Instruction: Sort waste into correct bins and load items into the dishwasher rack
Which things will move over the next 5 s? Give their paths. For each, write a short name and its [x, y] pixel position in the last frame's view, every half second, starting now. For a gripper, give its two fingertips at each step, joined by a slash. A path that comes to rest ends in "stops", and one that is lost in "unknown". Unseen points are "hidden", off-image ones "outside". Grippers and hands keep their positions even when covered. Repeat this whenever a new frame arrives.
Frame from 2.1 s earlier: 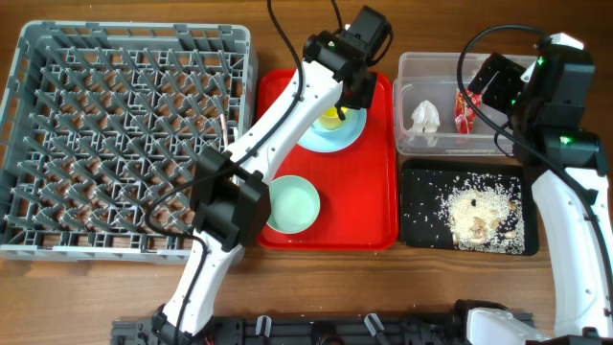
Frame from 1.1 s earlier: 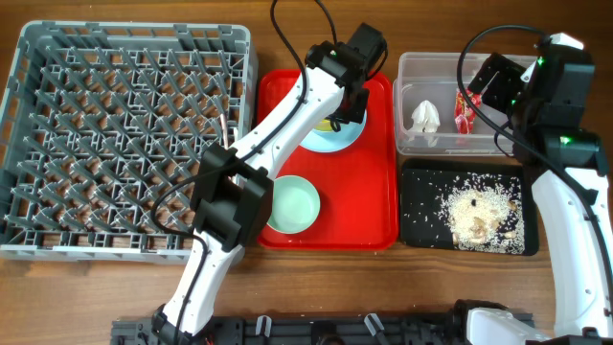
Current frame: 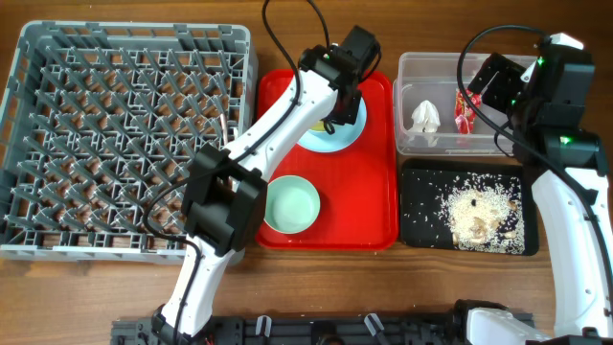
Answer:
yellow cup: [324, 113] [314, 106] [277, 152] [269, 167] [268, 168] [268, 169] [268, 171] [268, 172] [266, 185] [263, 202] [261, 217]
green bowl: [290, 204] [290, 204] [290, 204] [294, 212] [294, 213] [294, 213] [295, 214] [295, 215] [302, 216] [309, 218] [312, 218]
robot's left gripper: [327, 110]/[334, 112] [326, 111]/[326, 111] [223, 39]/[223, 39] [246, 84]/[257, 83] [269, 146]/[298, 150] [269, 124]/[295, 139] [264, 142]/[283, 154] [270, 143]/[284, 153] [267, 166]/[277, 172] [276, 187]/[288, 191] [281, 202]/[292, 205]

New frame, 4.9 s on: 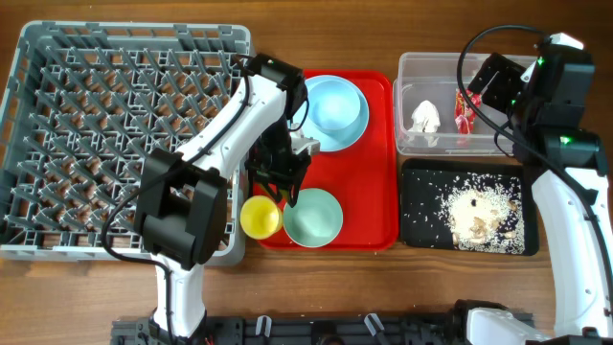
yellow cup: [261, 217] [261, 217] [258, 215] [256, 213] [249, 170] [243, 139] [238, 109] [230, 98] [225, 108] stops
robot's left gripper: [281, 201]/[292, 205] [277, 184]/[287, 186] [269, 192]/[288, 196] [272, 209]/[283, 210] [263, 168]/[263, 168] [234, 78]/[234, 78] [240, 85]/[240, 85] [215, 113]/[216, 93] [164, 111]/[198, 96] [217, 181]/[219, 181] [230, 172]/[244, 171]

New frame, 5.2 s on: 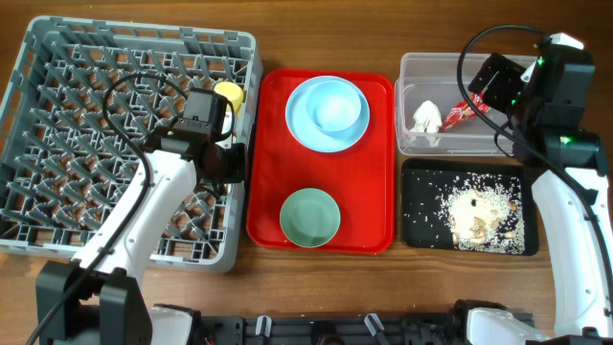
robot's left gripper: [233, 170]/[239, 170] [238, 169]/[247, 168] [230, 85]/[231, 85] [231, 83]/[231, 83] [225, 94]/[225, 94] [224, 72]/[225, 72] [221, 110]/[221, 110] [197, 104]/[248, 95] [250, 125]/[283, 120] [271, 151]/[304, 148] [322, 201]/[341, 206]

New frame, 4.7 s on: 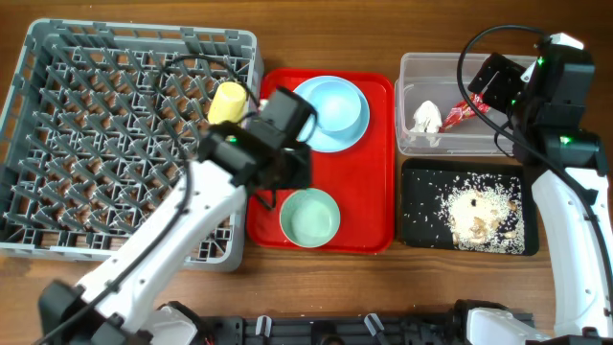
green bowl: [309, 218] [309, 218] [309, 218] [302, 222] [276, 201] [238, 183] [211, 183] [205, 196] stops
robot's left gripper: [284, 171]/[304, 171] [329, 215]/[348, 220] [334, 224]/[345, 228] [328, 231]/[328, 231] [260, 156]/[260, 156] [231, 163]/[231, 163] [196, 172]/[199, 165] [150, 162]/[158, 142] [187, 148]/[234, 144] [225, 189]/[226, 189] [178, 207]/[178, 207]

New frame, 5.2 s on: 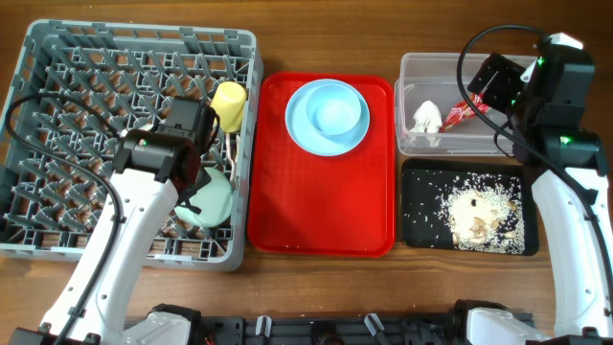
light blue bowl: [333, 109] [333, 109] [333, 109] [333, 109] [326, 112] [279, 117] [197, 109] [136, 109] [128, 131] [130, 138] [131, 136]
robot's left gripper: [168, 190]/[168, 190] [232, 148]/[241, 144] [341, 93]/[350, 93] [359, 110]/[366, 111] [354, 121]/[357, 122] [332, 103]/[333, 103] [228, 100]/[228, 100] [161, 84]/[161, 84] [160, 132]/[160, 132] [92, 122]/[117, 107] [91, 153]/[106, 143]

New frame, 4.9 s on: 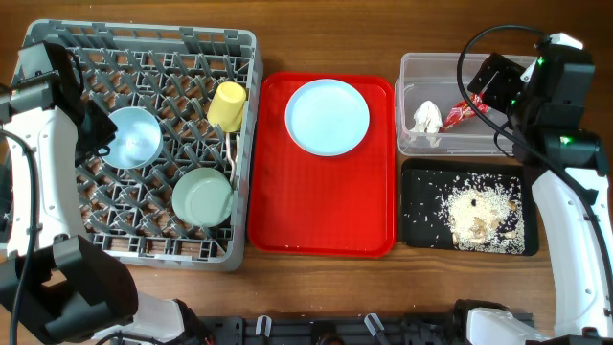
light blue bowl: [130, 137] [132, 134] [116, 33] [138, 47] [144, 63] [157, 74] [160, 71] [157, 68] [145, 71] [150, 76] [174, 87]
robot's left gripper: [82, 154]/[99, 143] [108, 156]/[109, 155] [83, 41]/[83, 41] [107, 51]/[107, 51] [121, 62]/[121, 62] [155, 71]/[155, 71] [153, 68]/[153, 68] [155, 68]/[155, 68] [128, 66]/[128, 66] [133, 71]/[133, 71] [169, 84]/[187, 89]

